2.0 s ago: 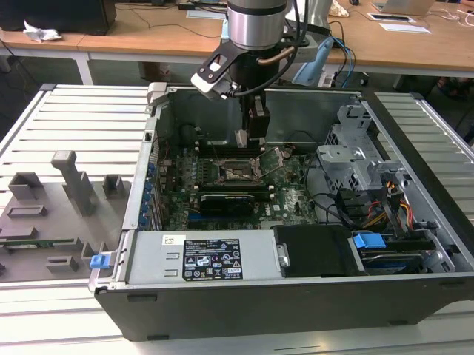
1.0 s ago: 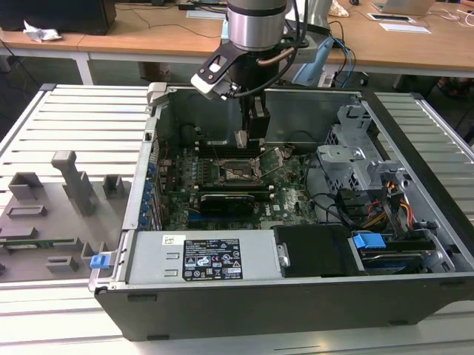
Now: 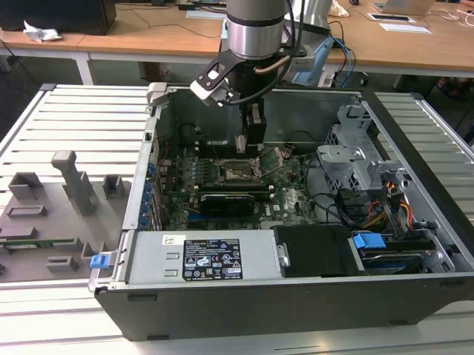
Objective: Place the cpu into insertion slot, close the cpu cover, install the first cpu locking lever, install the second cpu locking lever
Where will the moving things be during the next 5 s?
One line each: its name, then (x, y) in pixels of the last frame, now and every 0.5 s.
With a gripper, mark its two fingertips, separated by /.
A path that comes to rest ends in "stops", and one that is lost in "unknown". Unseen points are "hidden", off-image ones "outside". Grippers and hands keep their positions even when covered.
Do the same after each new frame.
silver cpu chip: (247, 144) (247, 146) (246, 147) (244, 148) (243, 150) (241, 152) (240, 155) (240, 158) (239, 160) (239, 162) (238, 164)
gripper: (251, 154)/(248, 139) (250, 157)/(248, 142) (250, 158)/(247, 142) (248, 159)/(245, 143) (246, 160)/(244, 145) (245, 164)/(242, 148) (243, 168)/(241, 152) (242, 170)/(240, 155) (242, 172)/(239, 157) stops

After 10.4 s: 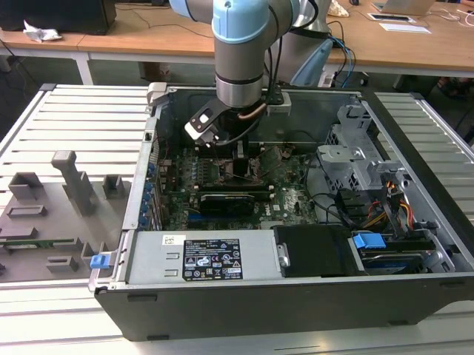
gripper: (239, 181)/(238, 164) (239, 180)/(238, 162) (239, 178)/(238, 161) (239, 174)/(238, 165) (239, 169)/(239, 169) stops

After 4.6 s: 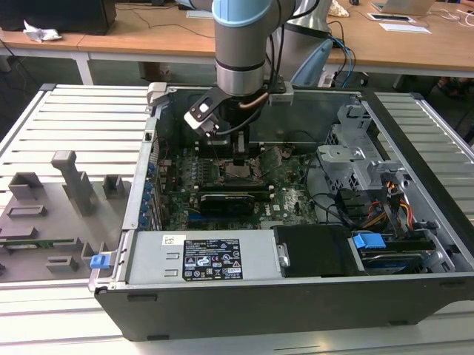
gripper: (239, 166)/(239, 166) (239, 165)/(239, 165) (239, 163)/(239, 163) (239, 162)/(239, 162) (239, 160)/(239, 160) (239, 157)/(239, 157) (240, 155)/(240, 154) (240, 151)/(240, 151) (242, 150)/(242, 150) (248, 150)/(248, 150) (249, 148)/(249, 147)

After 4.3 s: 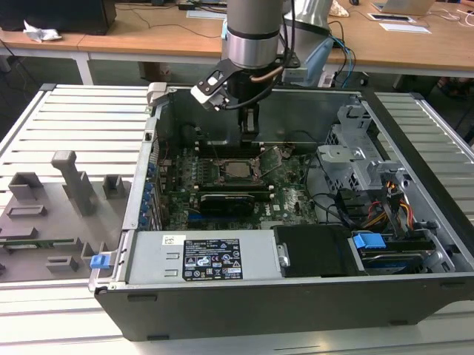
gripper: (246, 150)/(245, 150) (249, 149)/(249, 149) (249, 147)/(249, 146) (252, 147)/(252, 146) (256, 147)/(256, 147) (257, 149)/(257, 149) (259, 150)/(259, 149) (262, 150)/(262, 149) (265, 150)/(265, 150) (267, 150)/(267, 150) (270, 151)/(270, 151)

